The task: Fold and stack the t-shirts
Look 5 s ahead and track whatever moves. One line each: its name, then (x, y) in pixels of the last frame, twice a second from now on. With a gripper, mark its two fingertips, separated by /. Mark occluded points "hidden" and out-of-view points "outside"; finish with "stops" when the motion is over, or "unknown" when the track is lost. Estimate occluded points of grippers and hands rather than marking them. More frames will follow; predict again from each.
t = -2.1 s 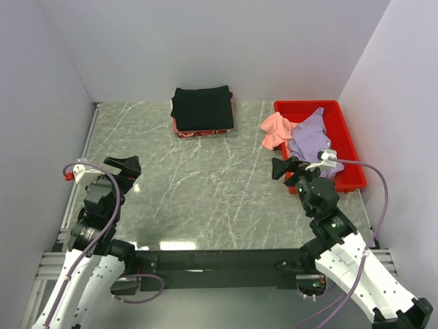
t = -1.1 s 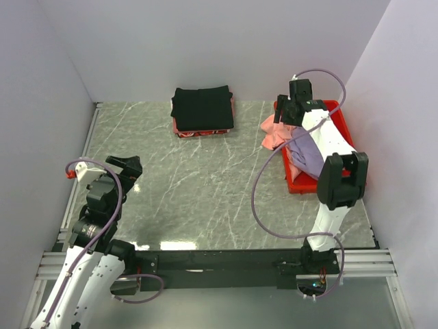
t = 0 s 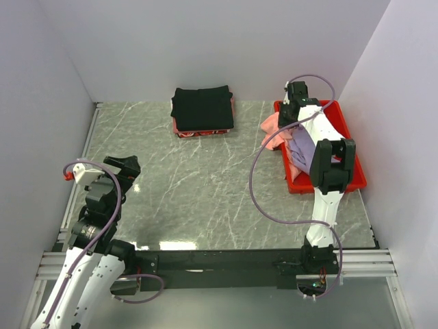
salmon pink t-shirt: (284, 138) (285, 135) (291, 121) (274, 117) (253, 117) (215, 142) (196, 174) (207, 181) (210, 181) stops
lavender t-shirt: (314, 145) (318, 148) (317, 150) (315, 154) (313, 157) stops
robot's left gripper: (121, 174)/(134, 157) (120, 176)/(132, 159) (120, 177)/(132, 159) (121, 177)/(133, 159) (126, 179)/(139, 161) (125, 181)/(137, 162) (131, 186)/(144, 167) (157, 205)/(172, 191) (175, 219)/(190, 207) (188, 226)/(207, 216) (194, 224)/(213, 214)
robot's right gripper: (280, 127)/(280, 127) (297, 104)/(297, 104) (314, 76)/(314, 76) (290, 45)/(290, 45) (238, 50)/(238, 50) (202, 51)/(202, 51) (233, 92)/(233, 92) (278, 137)/(278, 137) (278, 140)/(278, 140) (277, 140)/(277, 140) (276, 143)/(276, 143)

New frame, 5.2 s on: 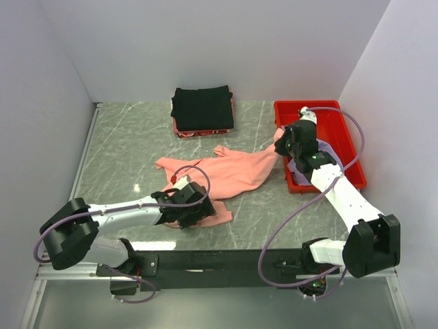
salmon pink t-shirt: (212, 181) (211, 179) (209, 177) (209, 168) (196, 153) (191, 167) (192, 188) (195, 191) stops
robot's left gripper: (196, 222)/(215, 212) (196, 219)/(201, 216) (180, 209)/(180, 209) (155, 174)/(155, 174) (127, 142)/(127, 142) (100, 136)/(100, 136) (136, 153)/(150, 143) (140, 175)/(157, 160) (146, 204)/(162, 187) stops
robot's right gripper: (277, 143)/(277, 143) (277, 143)/(277, 143) (277, 143)/(277, 143) (275, 138)/(275, 138) (289, 113)/(289, 113) (319, 125)/(319, 125) (272, 146)/(279, 148) (236, 160)/(254, 157) (217, 213)/(226, 206) (218, 213)/(224, 207) (222, 204)/(222, 204)

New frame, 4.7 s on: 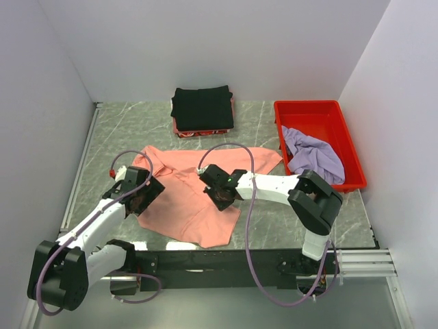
salmon pink t-shirt: (196, 192) (196, 192) (193, 192) (190, 193) (190, 193) (189, 192) (186, 188) (190, 193) (184, 184) (186, 147) (178, 164)
robot's left gripper: (147, 205)/(162, 189) (145, 207)/(160, 190) (146, 187)/(161, 170) (150, 176)/(162, 165) (157, 169)/(158, 168) (151, 158)/(151, 158) (135, 137)/(135, 137) (144, 164)/(144, 164) (123, 142)/(123, 142) (44, 71)/(44, 71) outside
robot's right gripper: (220, 208)/(221, 207) (224, 200)/(224, 200) (229, 176)/(229, 176) (228, 173)/(228, 173) (227, 173)/(227, 173) (229, 171)/(229, 171) (236, 146)/(236, 146) (247, 154)/(247, 154) (253, 133)/(253, 133) (310, 86)/(310, 86) (326, 123)/(326, 123)

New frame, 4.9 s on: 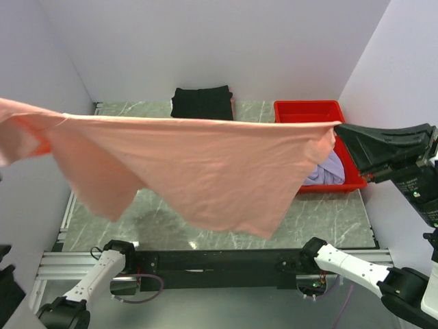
salmon pink t-shirt: (177, 163) (189, 169) (198, 188) (196, 197) (196, 197) (195, 196) (190, 192) (185, 188) (181, 188) stops
robot's left gripper: outside (24, 78)/(24, 78) (135, 128)/(156, 120) (130, 141)/(150, 129) (127, 185)/(143, 169) (127, 184)/(141, 168) (121, 167)/(135, 152) (119, 149)/(134, 135) (112, 143)/(127, 127) (126, 178)/(140, 161) (124, 183)/(138, 166)
robot's right gripper: (328, 118)/(328, 118) (315, 112)/(315, 112) (262, 132)/(269, 133) (245, 131)/(261, 132) (239, 170)/(256, 170) (242, 176)/(258, 177) (245, 164)/(261, 166) (249, 153)/(264, 155) (246, 143)/(263, 145) (234, 190)/(251, 189) (236, 187)/(252, 187)

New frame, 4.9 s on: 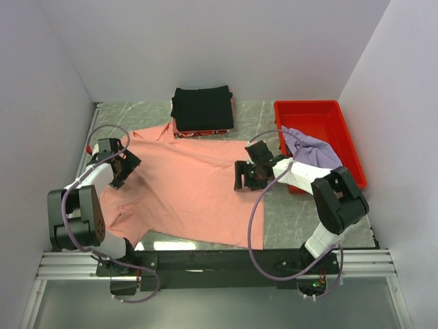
salmon pink t-shirt: (181, 188) (179, 182) (181, 176) stops
robot's left gripper: (124, 182)/(138, 165) (125, 172)/(138, 156) (129, 160)/(142, 145) (129, 179)/(142, 160) (124, 220)/(131, 197) (127, 234)/(132, 213) (129, 226)/(129, 223) (126, 219)/(126, 219) (125, 217)/(125, 217) (125, 218)/(125, 218) (126, 212)/(126, 212)
robot's right gripper: (235, 189)/(251, 189) (242, 175)/(257, 177) (244, 164)/(259, 167) (247, 158)/(263, 160) (249, 162)/(266, 164) (249, 164)/(266, 166) (248, 165)/(265, 168) (243, 194)/(261, 193) (251, 226)/(268, 223) (252, 226)/(265, 224) (256, 228)/(256, 228)

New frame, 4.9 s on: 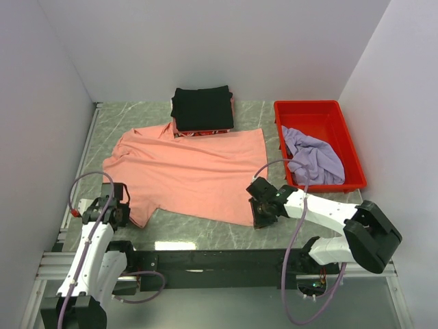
salmon pink t-shirt: (182, 175) (183, 177) (181, 184) (182, 184) (183, 179) (183, 177) (183, 175) (183, 174) (183, 173) (183, 174) (181, 189)
robot's left gripper: (126, 214)/(126, 214) (118, 205)/(118, 205) (112, 214)/(112, 214) (109, 211)/(109, 211) (120, 190)/(120, 190) (128, 174)/(128, 174) (134, 162)/(134, 162) (139, 156)/(148, 147) (130, 170)/(145, 153) (133, 183)/(147, 167) (128, 204)/(139, 184)
robot's right gripper: (255, 228)/(258, 227) (257, 227)/(257, 227) (261, 239)/(261, 239) (260, 242)/(260, 242) (257, 221)/(257, 221) (257, 208)/(257, 208) (256, 199)/(256, 199) (257, 188)/(265, 188) (241, 187)/(258, 185) (235, 207)/(252, 204) (236, 215)/(253, 212)

